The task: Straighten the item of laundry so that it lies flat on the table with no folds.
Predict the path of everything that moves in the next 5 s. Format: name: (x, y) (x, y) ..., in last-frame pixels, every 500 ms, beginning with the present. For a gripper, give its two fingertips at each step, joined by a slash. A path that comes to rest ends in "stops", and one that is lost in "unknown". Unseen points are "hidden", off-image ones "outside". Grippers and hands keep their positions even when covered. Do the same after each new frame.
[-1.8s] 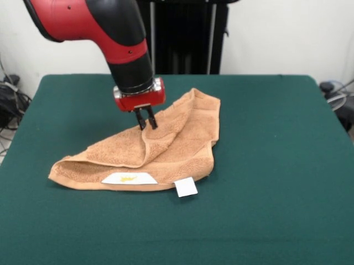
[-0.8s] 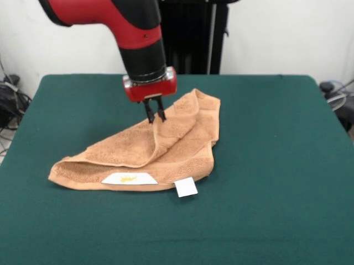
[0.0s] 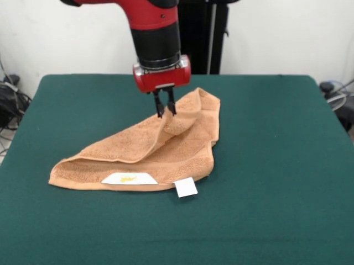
orange towel: (152, 148) (151, 147) (149, 142) (148, 140) (145, 138) (139, 132) (130, 129) (125, 137) (126, 141) stops
gripper: (172, 115)/(170, 115) (164, 110)/(162, 110) (144, 88)/(142, 88) (135, 82)/(133, 82) (129, 80)/(128, 80) (111, 72)/(109, 72) (89, 54)/(87, 53) (100, 59)/(92, 58) (112, 71)/(93, 71) (125, 67)/(106, 67) (186, 53)/(167, 53)

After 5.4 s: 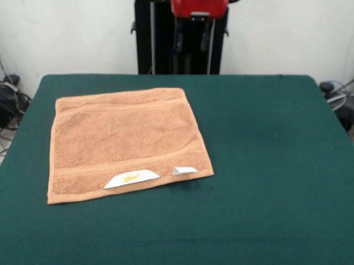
gripper: (204, 49)/(184, 49) (195, 68)/(176, 68) (192, 94)/(174, 94) (194, 97)/(177, 97) (193, 99)/(177, 99) (192, 108)/(175, 108) (186, 122)/(169, 122) (185, 130)/(168, 130) stops

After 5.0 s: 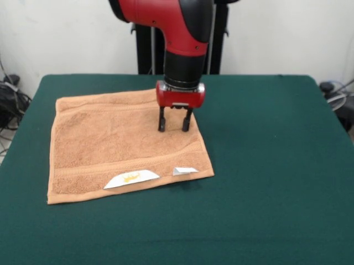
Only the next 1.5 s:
gripper: (185, 131)/(168, 131) (187, 129)/(170, 129) (187, 123)/(168, 123) (183, 118)/(164, 117)

